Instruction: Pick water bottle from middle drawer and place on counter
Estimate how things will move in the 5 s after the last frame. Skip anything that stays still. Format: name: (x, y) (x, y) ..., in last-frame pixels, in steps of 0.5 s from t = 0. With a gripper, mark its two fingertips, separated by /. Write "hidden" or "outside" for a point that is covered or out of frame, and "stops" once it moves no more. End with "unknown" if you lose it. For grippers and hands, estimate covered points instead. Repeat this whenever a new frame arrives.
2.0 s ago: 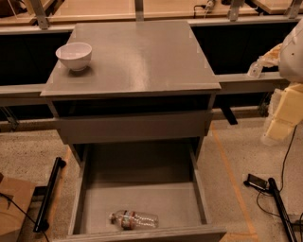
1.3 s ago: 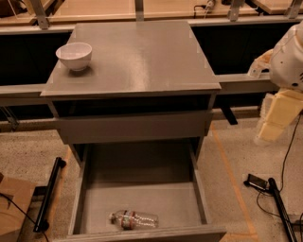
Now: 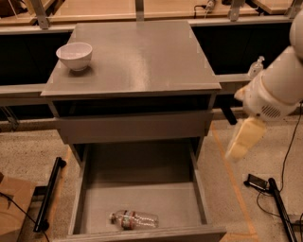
robot gripper with yellow fingers: (231, 157)/(235, 96) (196, 186)/(205, 131) (181, 195)/(193, 144) (174, 194)/(190, 147) (165, 192)/(182, 150) (155, 189)/(173, 154) (150, 190)/(169, 157) (144, 201)/(163, 167) (135, 211)/(155, 179) (130, 217)/(150, 186) (124, 225)/(143, 196)

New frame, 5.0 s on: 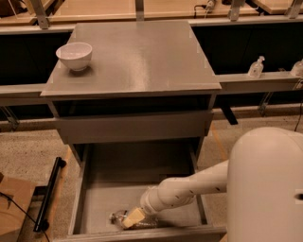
clear plastic water bottle: (135, 220) (137, 216) (137, 213) (132, 208) (124, 197) (151, 168) (158, 160) (165, 156) (178, 143) (190, 127) (195, 116)
robot gripper with yellow fingers: (124, 225)/(143, 196) (125, 224)/(138, 205) (124, 219)/(134, 205) (120, 212)/(129, 199) (114, 200)/(121, 187) (140, 170)/(148, 158) (147, 161)/(156, 149) (153, 157)/(162, 144) (166, 145)/(176, 130) (176, 129)/(187, 113) (180, 118)/(192, 102)

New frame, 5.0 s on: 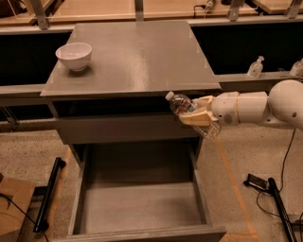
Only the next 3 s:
clear plastic water bottle: (195, 116) (198, 80) (192, 43) (186, 35) (182, 39) (179, 51) (178, 61)
robot gripper with yellow fingers: (180, 118)/(192, 102) (184, 84)/(193, 64) (180, 51)/(187, 26) (176, 43)/(181, 20) (173, 48)/(177, 26) (171, 58)/(174, 38) (166, 69)/(169, 46)

